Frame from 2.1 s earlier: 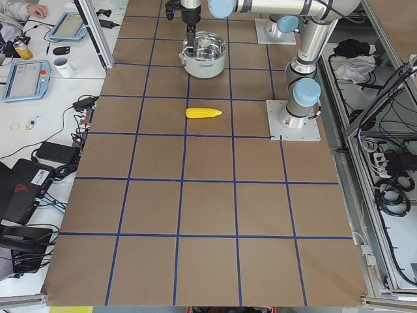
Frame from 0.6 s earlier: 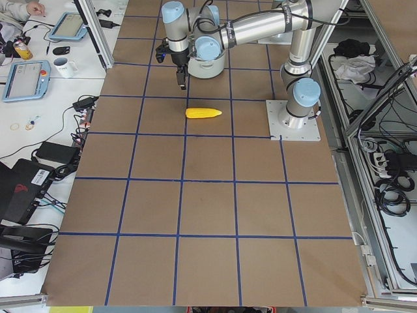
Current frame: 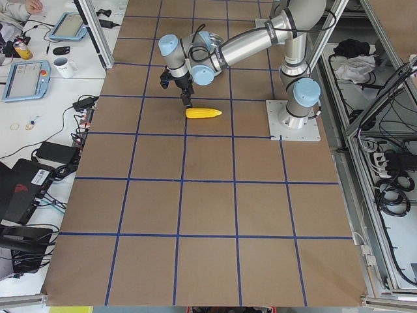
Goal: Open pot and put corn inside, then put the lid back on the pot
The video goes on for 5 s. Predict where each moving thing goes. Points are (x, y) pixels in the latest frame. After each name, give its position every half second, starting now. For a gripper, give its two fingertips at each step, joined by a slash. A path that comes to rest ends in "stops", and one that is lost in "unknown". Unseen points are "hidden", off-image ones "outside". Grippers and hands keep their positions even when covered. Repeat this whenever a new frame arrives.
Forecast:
yellow corn cob: (203, 113) (203, 113) (203, 113) (203, 113) (203, 112) (202, 108) (201, 96) (200, 83) (200, 75) (200, 70) (201, 64)
robot's left gripper: (192, 108)/(193, 95) (194, 120)/(193, 106) (195, 119)/(193, 105) (196, 119)/(194, 105) (198, 120)/(195, 107) (197, 115)/(195, 108) (196, 99)/(194, 92) (193, 84)/(192, 80) (193, 76)/(193, 71) (193, 71)/(193, 66) (195, 63)/(195, 58)
robot's right gripper: outside outside outside outside outside (200, 0)/outside (196, 31)/(198, 22) (199, 42)/(201, 32) (202, 44)/(204, 34) (204, 45)/(205, 37) (204, 44)/(205, 39)

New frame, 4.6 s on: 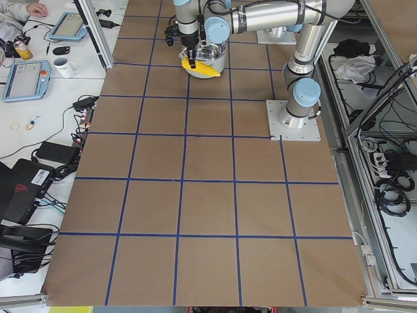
yellow corn cob: (200, 68) (201, 62) (202, 56) (203, 50) (204, 47) (204, 43) (204, 46) (204, 52) (204, 55) stops
robot's left gripper: (194, 69)/(193, 64) (195, 61)/(195, 56) (197, 56)/(197, 51) (198, 50)/(197, 45) (197, 39)/(196, 34) (198, 42)/(198, 37) (198, 47)/(198, 41) (198, 52)/(196, 39) (193, 54)/(194, 41) (185, 64)/(185, 51) (185, 69)/(186, 56)
robot's right gripper: (204, 45)/(205, 38) (204, 44)/(205, 39) (203, 32)/(203, 26) (204, 2)/outside outside outside outside outside outside (204, 13)/(205, 8) (200, 34)/(200, 29)

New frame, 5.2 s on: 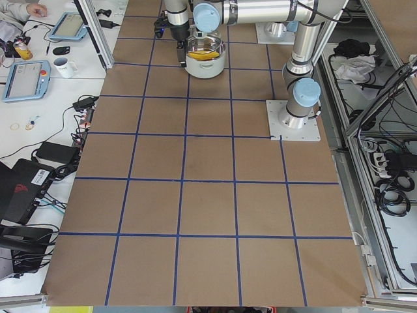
robot's left gripper: (185, 67)/(186, 55) (185, 66)/(186, 54) (185, 66)/(187, 53) (187, 61)/(189, 49) stops
robot's right gripper: (200, 37)/(200, 31) (202, 40)/(202, 35) (203, 41)/(202, 36) (203, 42)/(203, 37) (204, 44)/(203, 38) (204, 44)/(204, 38) (205, 44)/(204, 39) (205, 44)/(205, 39) (205, 44)/(204, 39) (206, 45)/(204, 38) (206, 45)/(204, 35)

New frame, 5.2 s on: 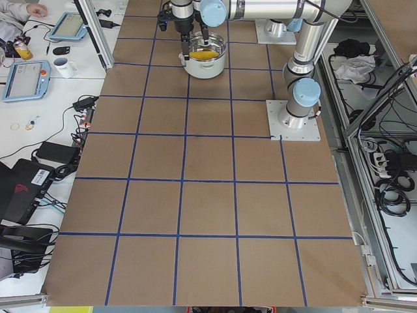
robot's right gripper: (206, 45)/(203, 35) (205, 44)/(203, 36) (200, 20)/(200, 11) outside outside stops

